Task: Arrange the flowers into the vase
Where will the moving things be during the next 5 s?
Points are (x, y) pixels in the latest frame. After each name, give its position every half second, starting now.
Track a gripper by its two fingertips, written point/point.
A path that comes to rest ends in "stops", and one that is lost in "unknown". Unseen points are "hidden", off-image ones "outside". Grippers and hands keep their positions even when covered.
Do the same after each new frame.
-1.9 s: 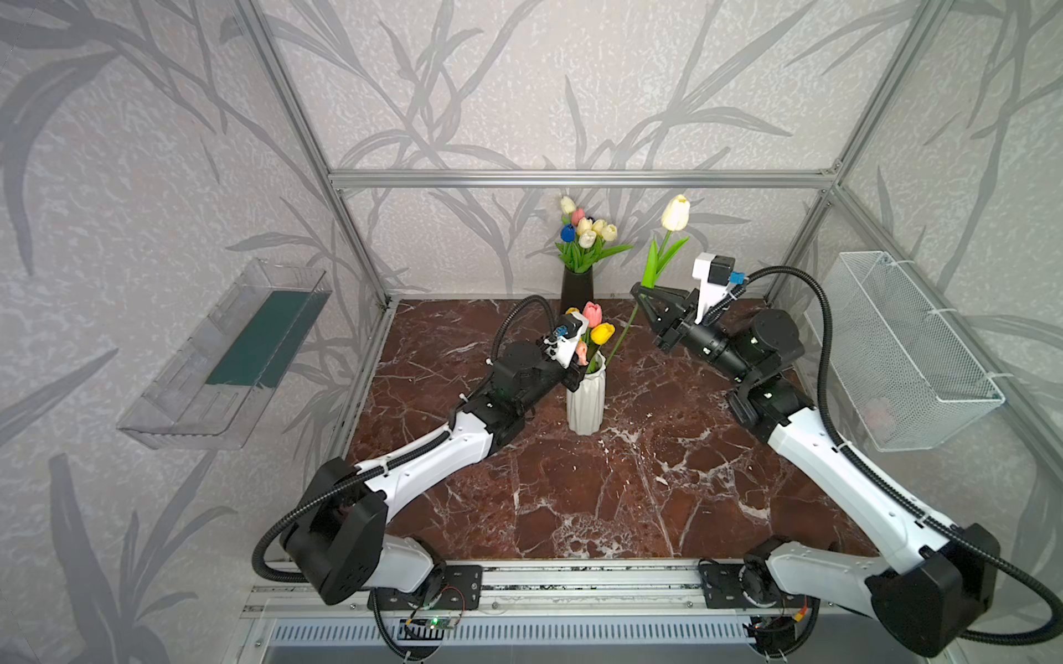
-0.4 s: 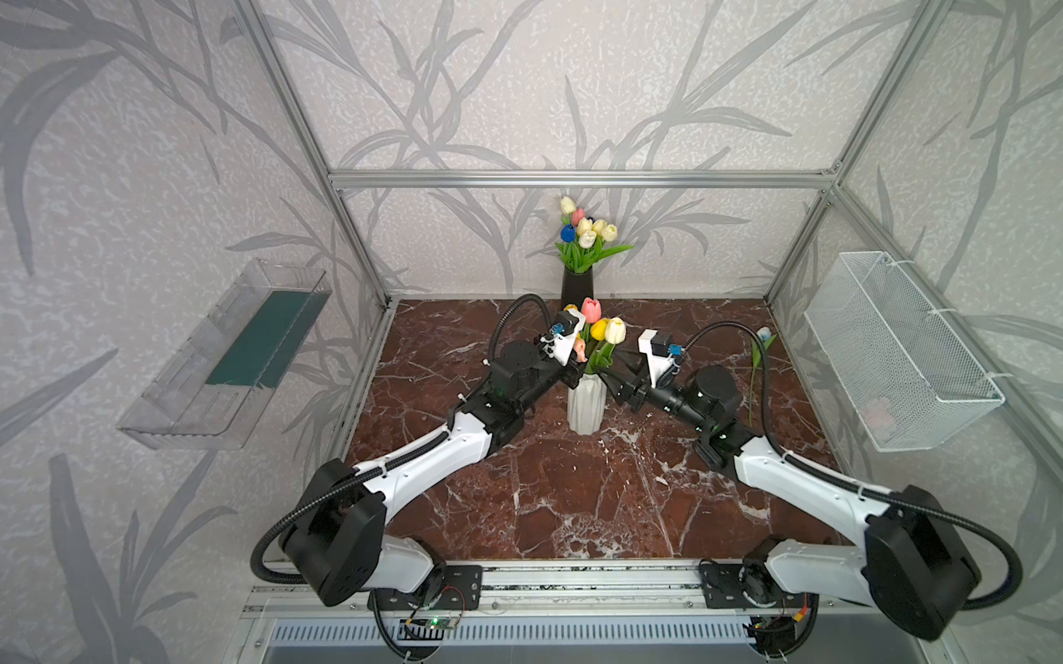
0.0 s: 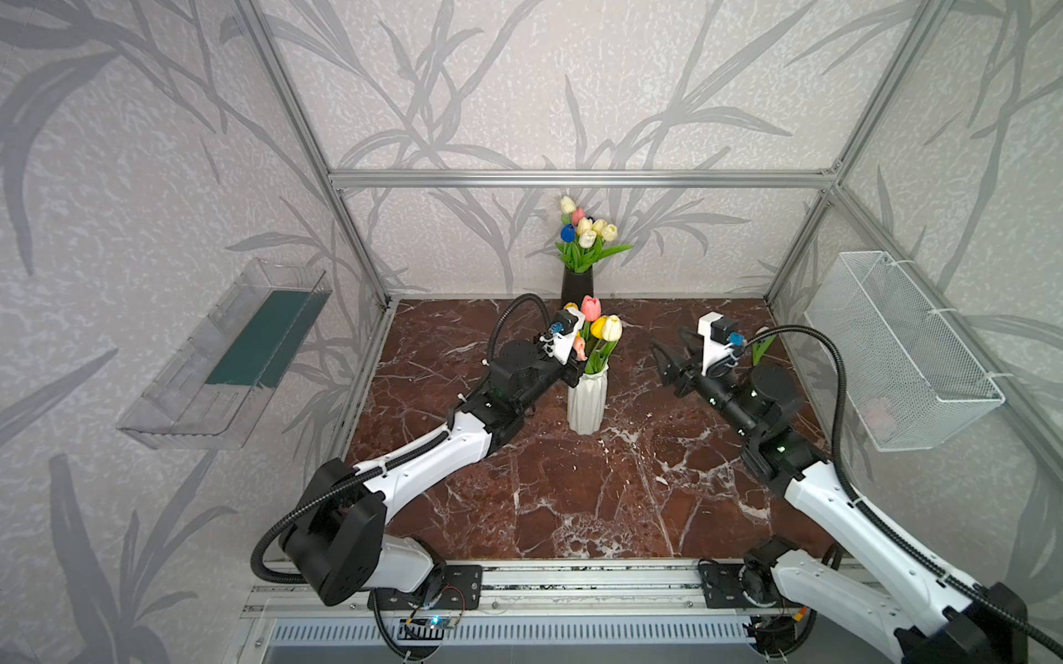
white tulip: (757, 360) (757, 360) (754, 364) (719, 362) (689, 351) (682, 306) (673, 278) (661, 276) (638, 290) (622, 311) (625, 325)
robot's right gripper: (652, 340)/(678, 328) (752, 364)/(777, 373) (742, 372)/(760, 379) (741, 377)/(742, 377) (679, 366)/(679, 367) (661, 333)/(662, 333) (659, 308)/(659, 307) (638, 306)/(638, 306) (622, 318)/(622, 318) (612, 343)/(612, 342) (602, 363)/(611, 352)

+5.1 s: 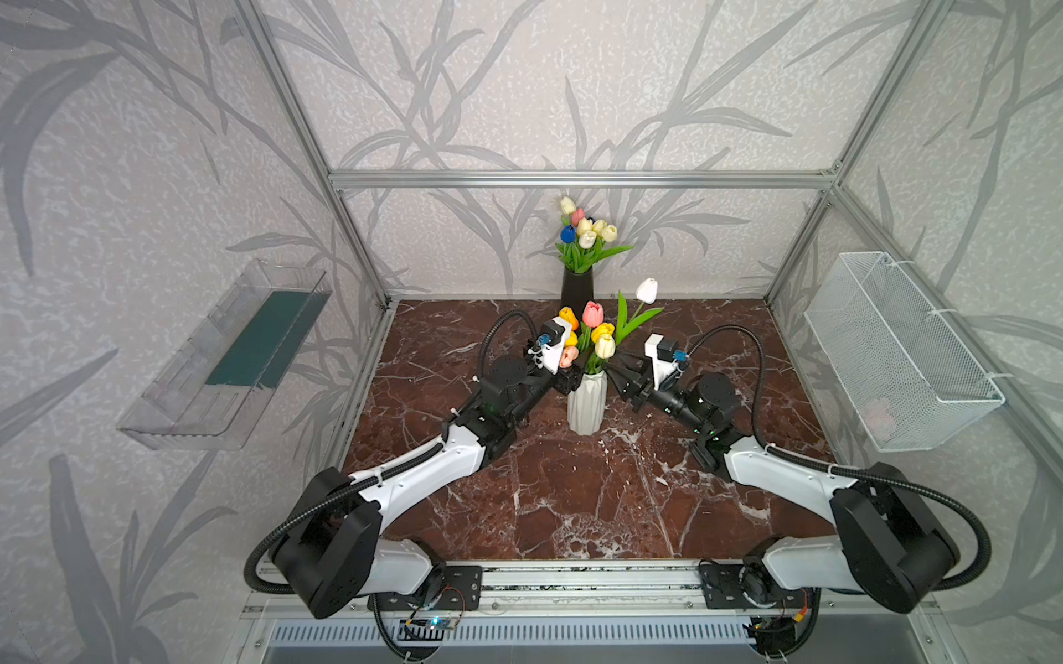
cream tulip: (598, 360) (597, 361) (596, 363) (598, 364) (608, 359) (617, 357) (618, 356) (595, 341) (548, 296) (524, 258) (523, 248)
white tulip: (626, 327) (626, 327) (626, 327) (627, 326) (620, 318) (616, 312) (615, 311) (587, 297) (534, 259) (506, 226) (505, 218)
white ribbed vase: (585, 397) (585, 397) (585, 397) (586, 397) (593, 397) (599, 397) (600, 395) (576, 382) (538, 341) (519, 306) (519, 296)
pink and yellow tulip bunch: (585, 339) (586, 341) (587, 343) (590, 343) (600, 343) (610, 344) (613, 342) (589, 329) (542, 285) (517, 248) (516, 239)
robot's left gripper: (564, 328)/(592, 346) (546, 337)/(583, 361) (535, 361)/(572, 384) (538, 364)/(575, 387) (568, 355)/(602, 382) (580, 353)/(612, 382) (598, 359)/(619, 382) (584, 352)/(607, 374) (523, 304)/(549, 318) (505, 269)/(530, 278) (506, 260)/(537, 271)
robot's right gripper: (603, 363)/(614, 351) (612, 355)/(622, 345) (613, 346)/(614, 344) (609, 355)/(609, 354) (620, 375)/(635, 359) (622, 377)/(640, 359) (623, 381)/(645, 360) (633, 379)/(657, 360) (638, 377)/(663, 357) stops

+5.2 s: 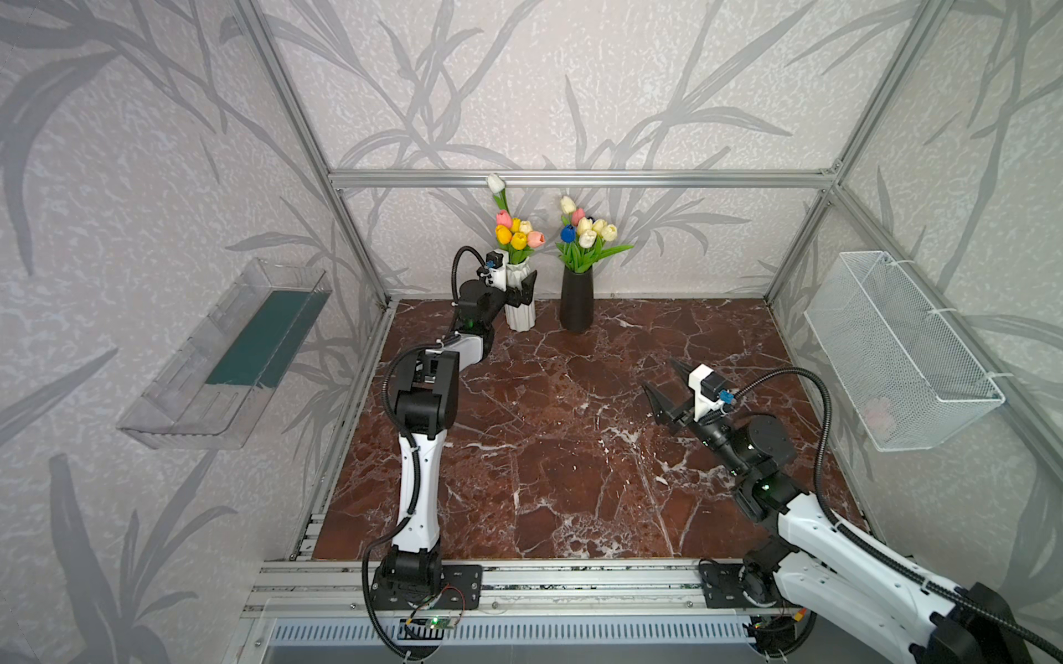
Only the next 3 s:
robot's left gripper: (506, 260)/(538, 272) (496, 280)/(530, 292) (455, 342)/(499, 340) (402, 388)/(446, 375) (417, 403)/(460, 397) (403, 390)/(444, 379) (405, 407)/(447, 396)
robot's right gripper: (643, 381)/(670, 361) (637, 382)/(676, 355) (665, 365)/(712, 359) (676, 388)/(718, 382) (682, 388)/(723, 383) (679, 388)/(718, 382) (684, 405)/(723, 400)

